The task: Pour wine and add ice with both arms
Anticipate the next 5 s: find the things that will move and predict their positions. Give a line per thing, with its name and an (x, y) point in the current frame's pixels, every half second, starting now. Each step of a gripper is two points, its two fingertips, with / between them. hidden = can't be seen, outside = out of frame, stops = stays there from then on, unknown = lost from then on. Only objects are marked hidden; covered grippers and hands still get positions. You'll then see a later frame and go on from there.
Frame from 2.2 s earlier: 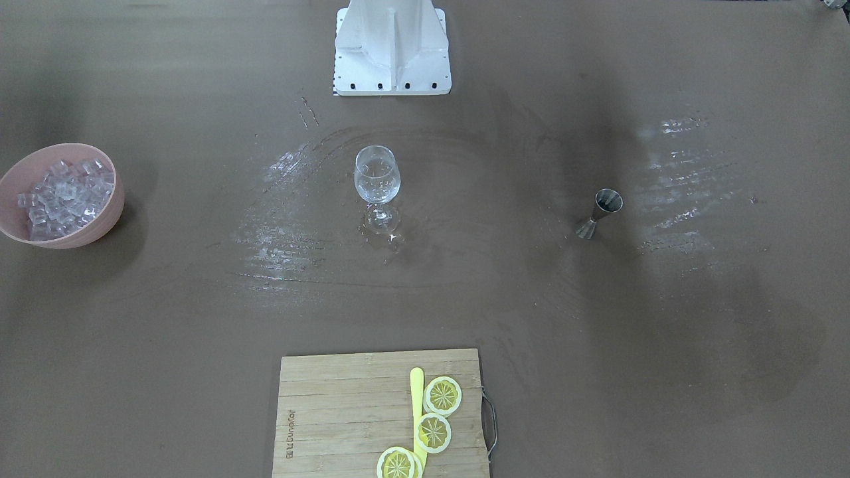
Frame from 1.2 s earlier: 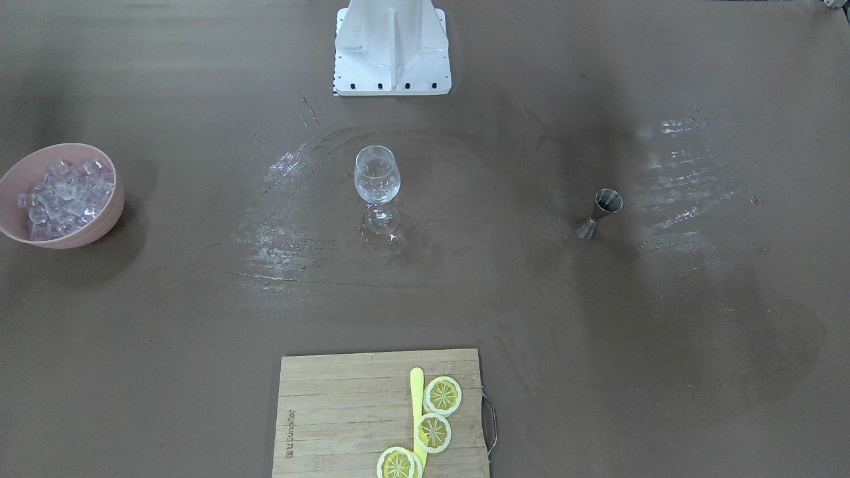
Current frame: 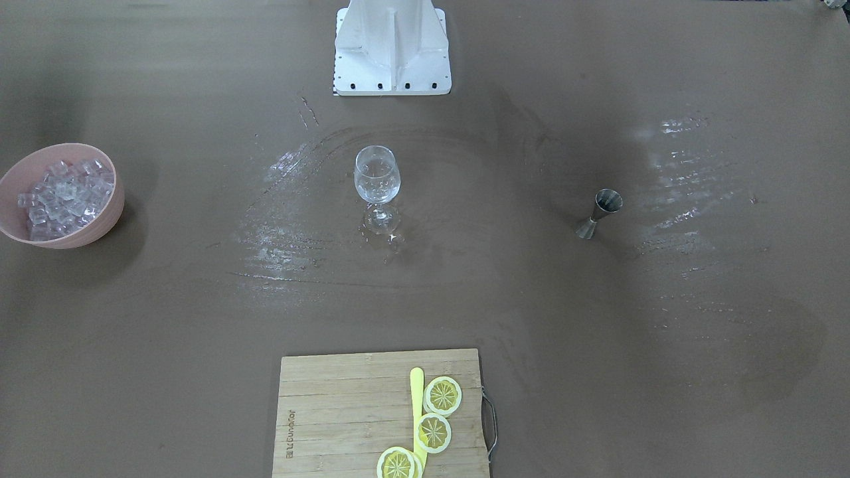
robot's left gripper: outside outside/(839, 191) (799, 213)/(743, 184) (731, 197)/(678, 172) (712, 189)/(658, 170) (697, 184)/(643, 170) (659, 176)/(608, 164) (626, 175)/(579, 165) (629, 182)/(584, 172) (606, 198)/(561, 189) (613, 202)/(568, 195)

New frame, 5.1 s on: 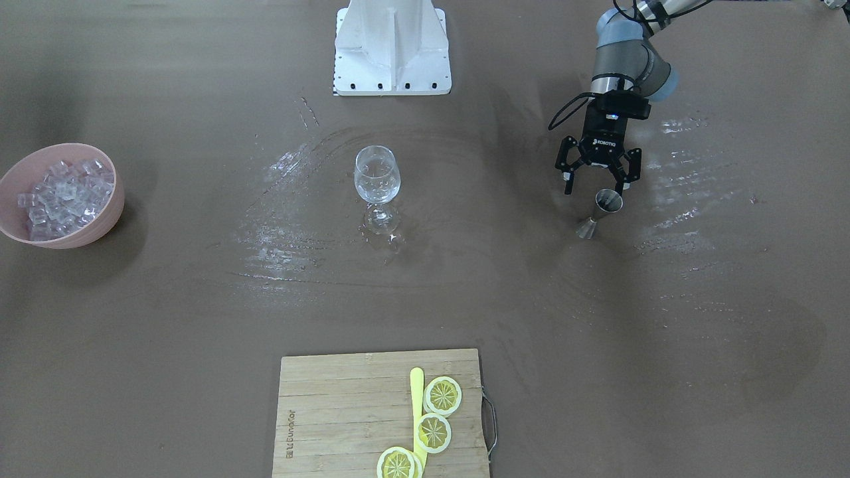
steel jigger: (600, 212) (600, 212) (600, 212) (600, 212) (600, 212) (600, 212) (601, 212) (602, 211) (591, 204) (569, 191) (546, 177)
robot's left gripper: (614, 203)/(569, 195) (621, 208)/(576, 202) (628, 217)/(581, 212) (620, 226)/(574, 221) (617, 229)/(575, 224) (609, 233)/(583, 229) (607, 231)/(585, 228) (604, 231)/(587, 228) (600, 230)/(590, 228) (589, 224)/(579, 221) (540, 204)/(530, 200)

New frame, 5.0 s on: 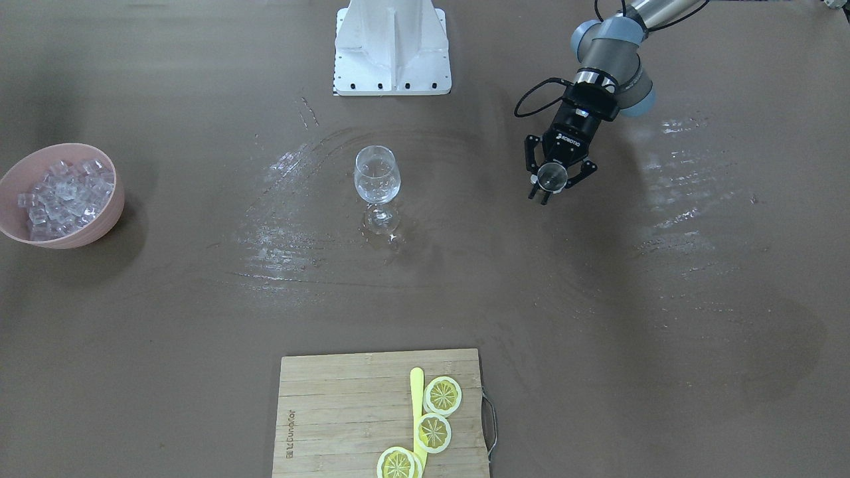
steel jigger: (549, 178) (488, 162) (462, 156) (443, 152) (434, 149) (426, 145) (422, 141) (418, 139) stops
robot's left gripper: (544, 206)/(533, 201) (479, 188)/(470, 182) (453, 182)/(446, 174) (441, 175)/(435, 167) (436, 173)/(430, 165) (426, 168)/(421, 160) (425, 161)/(420, 153) stops

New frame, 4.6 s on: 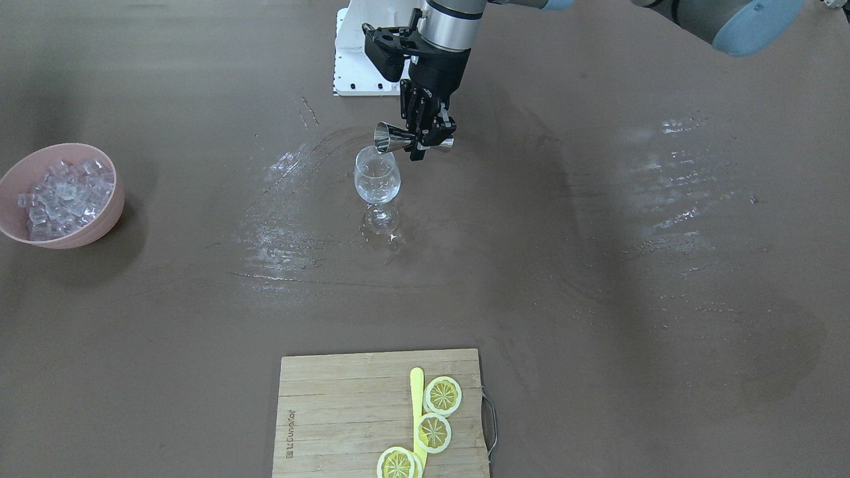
steel jigger: (410, 139) (413, 139) (415, 139) (416, 137) (416, 133) (413, 126) (408, 122) (405, 119) (402, 116) (411, 120) (438, 133)
robot's left gripper: (416, 161)/(411, 154) (420, 161)/(415, 154) (423, 161)/(417, 154) (428, 162)/(422, 156) (425, 157)/(421, 151) (423, 149)/(418, 143) (419, 145)/(415, 140) (417, 145)/(413, 139) (411, 140)/(407, 134) (408, 141)/(403, 135) (430, 156)/(424, 149)

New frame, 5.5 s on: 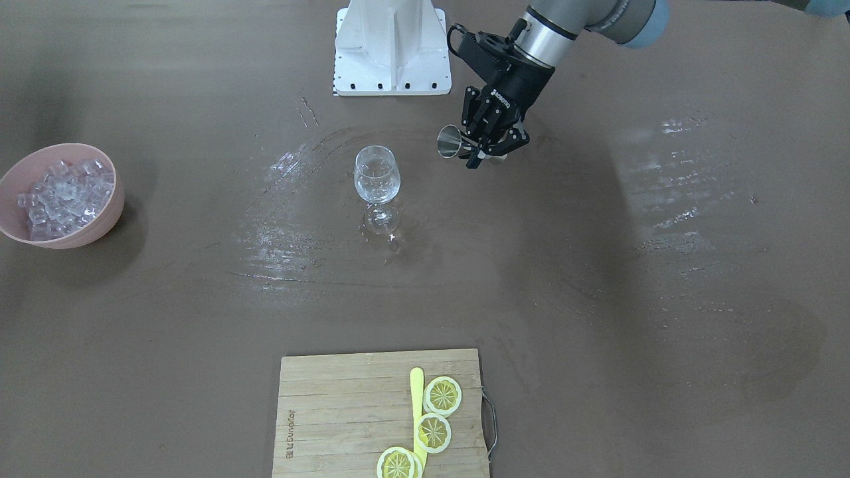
steel jigger: (466, 147) (515, 157) (558, 187) (591, 213) (594, 222) (603, 221) (616, 222) (632, 225) (637, 227) (631, 225) (624, 223)
robot's left gripper: (469, 168)/(462, 161) (516, 179)/(508, 171) (556, 210)/(546, 203) (587, 239)/(575, 233) (594, 247)/(582, 243) (587, 242)/(576, 239) (620, 244)/(608, 242) (640, 253)/(628, 253) (636, 250)/(624, 249) (625, 245)/(613, 244) (623, 245)/(612, 244)

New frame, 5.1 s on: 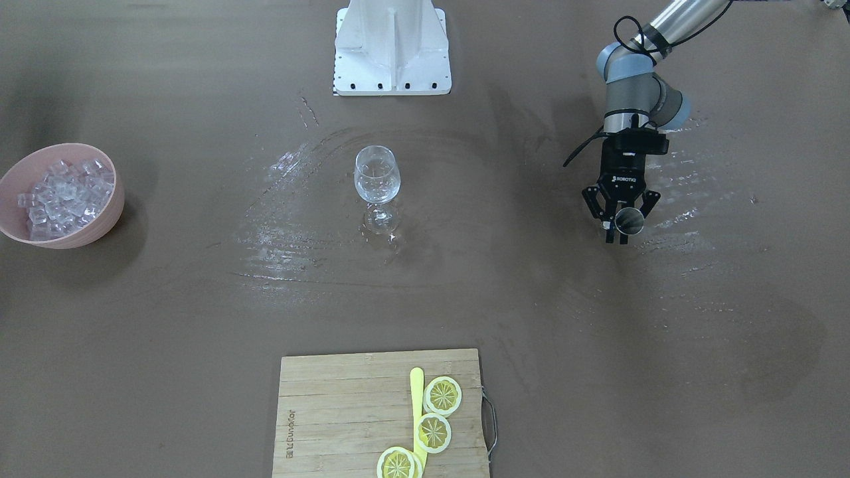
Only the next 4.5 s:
robot's left gripper: (622, 245)/(611, 244) (621, 245)/(606, 243) (624, 244)/(605, 242) (632, 242)/(599, 238) (635, 236)/(588, 230) (637, 223)/(590, 213) (638, 206)/(590, 193) (643, 203)/(592, 187) (699, 210)/(648, 190) (782, 201)/(727, 179)

